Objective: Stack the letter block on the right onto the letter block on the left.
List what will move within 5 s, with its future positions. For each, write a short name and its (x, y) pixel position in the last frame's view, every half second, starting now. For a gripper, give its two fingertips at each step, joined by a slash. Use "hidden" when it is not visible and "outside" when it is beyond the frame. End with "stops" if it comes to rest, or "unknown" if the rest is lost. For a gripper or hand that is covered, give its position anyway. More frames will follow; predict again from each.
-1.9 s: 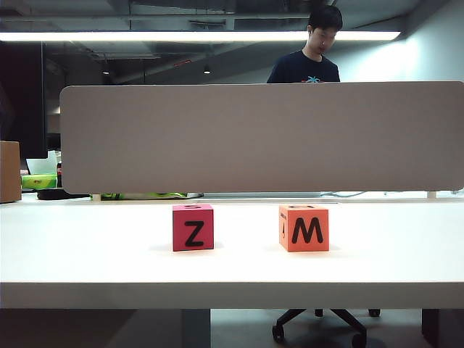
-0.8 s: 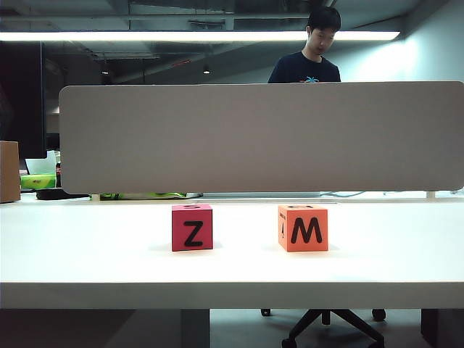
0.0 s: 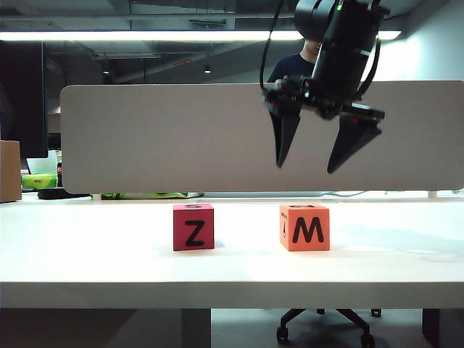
orange letter M block: (304, 228) (305, 228) (306, 228) (266, 165) (218, 163) (201, 186) stops
robot's right gripper: (279, 163)/(330, 168) (268, 192)/(321, 198) (277, 223)/(331, 226) (265, 183)/(298, 189) (177, 133)/(210, 142) (171, 177)/(224, 184) (176, 147)/(231, 152) (248, 46)/(252, 46) outside outside outside

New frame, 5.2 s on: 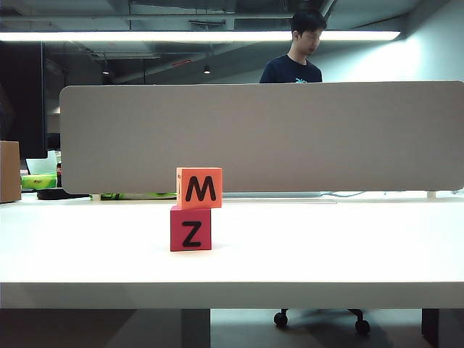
robot's right gripper: outside outside (450, 33)/(452, 33) outside outside outside outside outside outside stops

